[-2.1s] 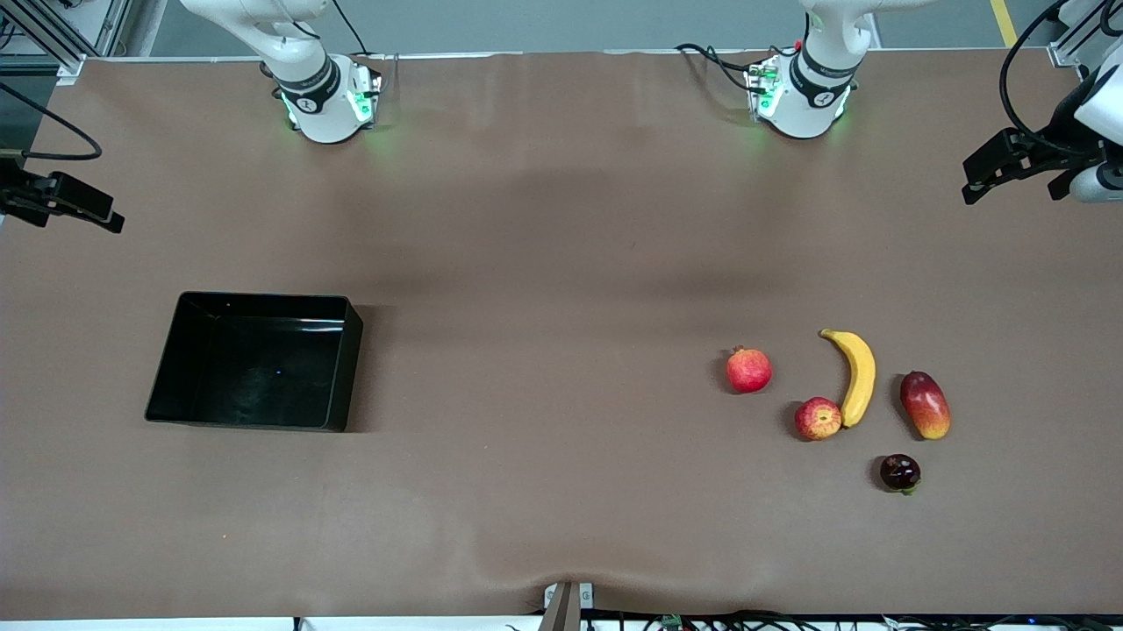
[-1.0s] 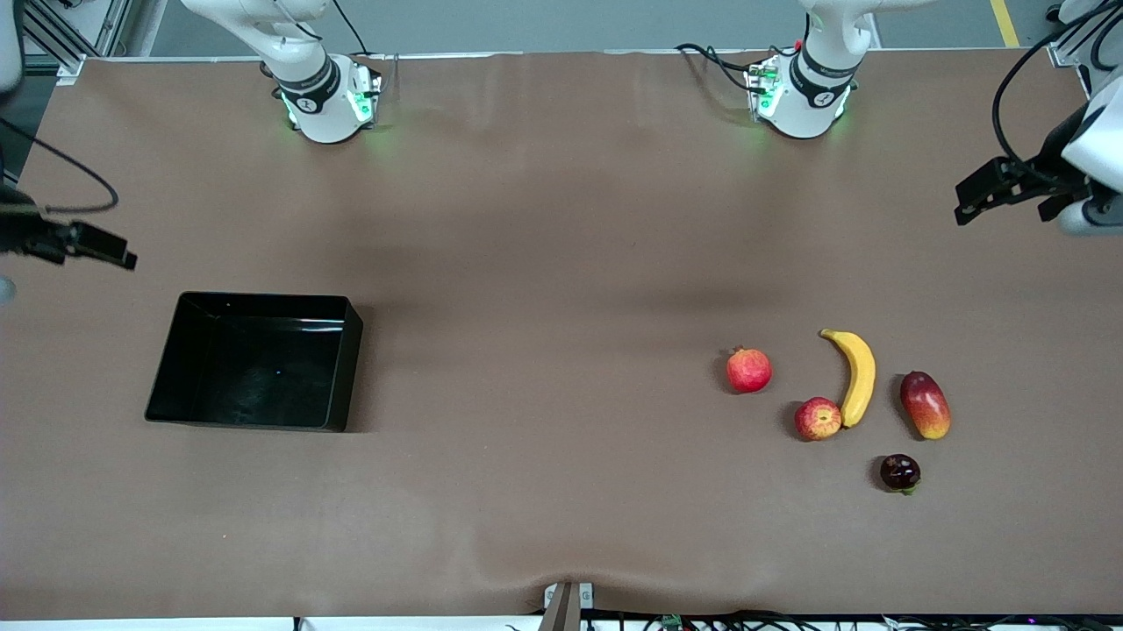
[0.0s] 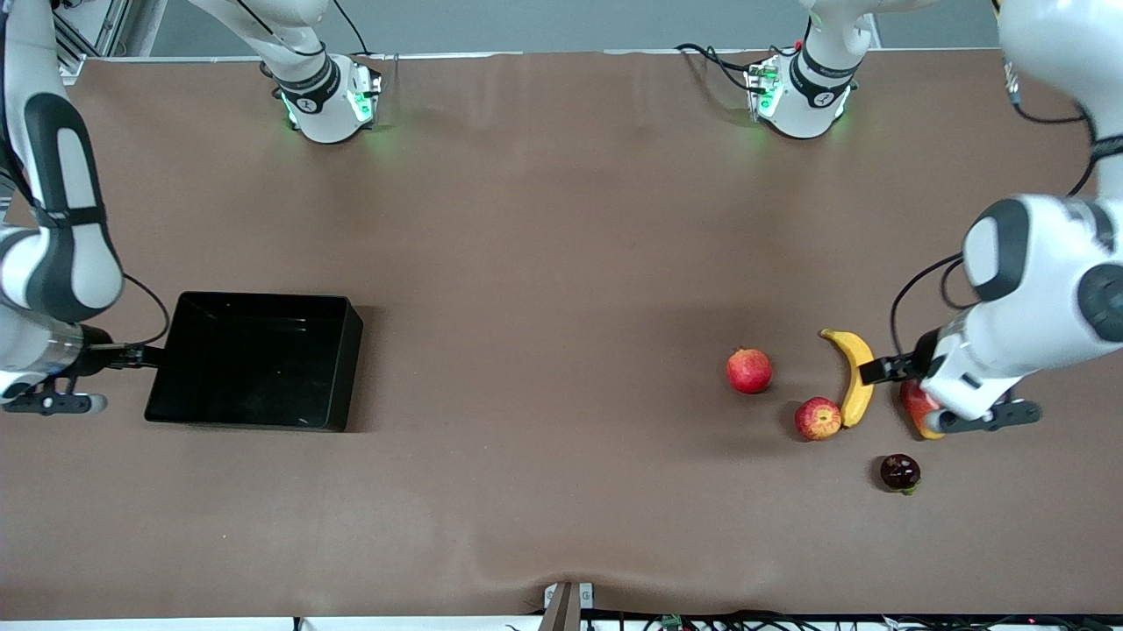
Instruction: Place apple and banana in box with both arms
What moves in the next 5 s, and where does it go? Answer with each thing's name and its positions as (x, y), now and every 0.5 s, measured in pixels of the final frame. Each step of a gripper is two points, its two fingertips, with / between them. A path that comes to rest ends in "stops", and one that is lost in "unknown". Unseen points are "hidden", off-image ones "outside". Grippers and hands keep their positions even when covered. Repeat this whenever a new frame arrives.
black box: (254, 361) (255, 361) (264, 366) (355, 372) (509, 345) (590, 319) (602, 317) stops
red-yellow apple: (818, 419) (818, 419) (818, 419) (818, 419) (818, 419) (829, 427) (790, 382) hidden hidden hidden (639, 323)
robot's left gripper: (864, 380)/(919, 372) (815, 402)/(863, 390) (800, 421)/(845, 410) (794, 426)/(837, 415) (797, 426)/(831, 418) (811, 436)/(849, 428) (767, 386)/(807, 377) (641, 332)/(679, 319) (618, 327)/(651, 318) (619, 332)/(661, 320) (728, 347)/(778, 324)
robot's right gripper: (121, 363)/(170, 363) (172, 358)/(193, 358) (181, 365)/(184, 365) (258, 374)/(261, 374) (424, 330)/(426, 330) (511, 304)/(514, 304) (509, 307)/(524, 308) (421, 337)/(470, 342) (257, 349)/(308, 349) (130, 302)/(188, 304) (61, 243)/(125, 247)

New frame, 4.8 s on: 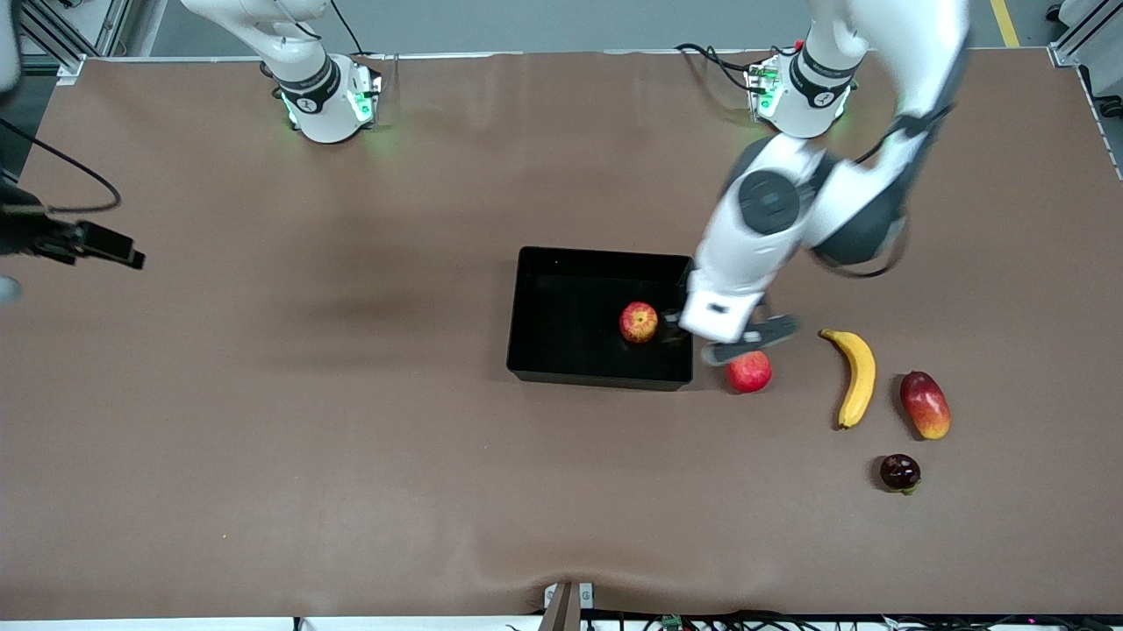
yellow banana: (856, 375) (856, 375) (856, 375) (859, 377) (830, 364) (719, 331) (614, 314) (580, 321) (565, 325) stops
robot's left gripper: (673, 339)/(722, 320) (846, 364)/(898, 351) (859, 364)/(905, 356) (849, 370)/(875, 366) (845, 356)/(865, 354) (710, 319)/(731, 316) (607, 299)/(627, 298) (563, 306)/(582, 305) (550, 317)/(574, 315) (601, 371)/(652, 361) (776, 384)/(832, 359)
robot's right gripper: (77, 257)/(139, 262) (57, 227)/(123, 231) (60, 208)/(131, 210) (35, 205)/(109, 207) (39, 204)/(112, 206) (48, 210)/(121, 211) (48, 210)/(122, 211) (66, 220)/(138, 219) (96, 244)/(167, 241) (75, 243)/(148, 241) (73, 248)/(147, 247)

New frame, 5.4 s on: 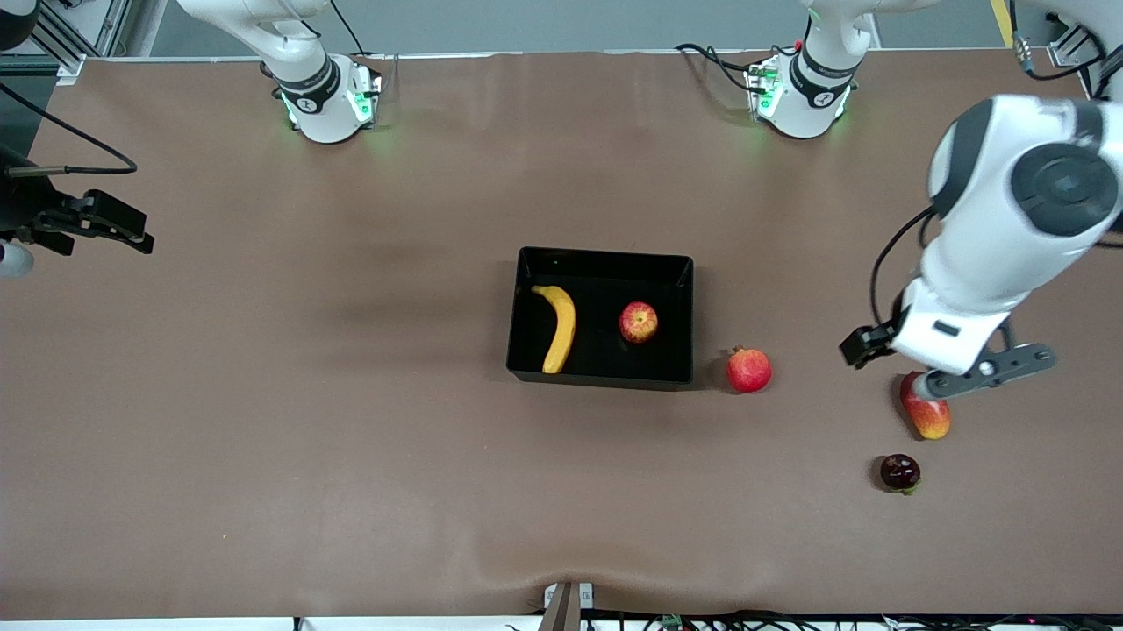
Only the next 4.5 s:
robot's left gripper: (856, 363)/(920, 344) (909, 310)/(982, 303) (944, 225)/(1019, 220) (953, 189)/(1030, 183) stops
robot's right gripper: (74, 248)/(147, 246) (77, 243)/(150, 242) (80, 238)/(152, 236) (79, 238)/(151, 236) (77, 238)/(150, 237) (53, 236)/(125, 239) (41, 234)/(113, 238) (8, 209)/(81, 215) (17, 210)/(90, 216) (18, 211)/(91, 216)

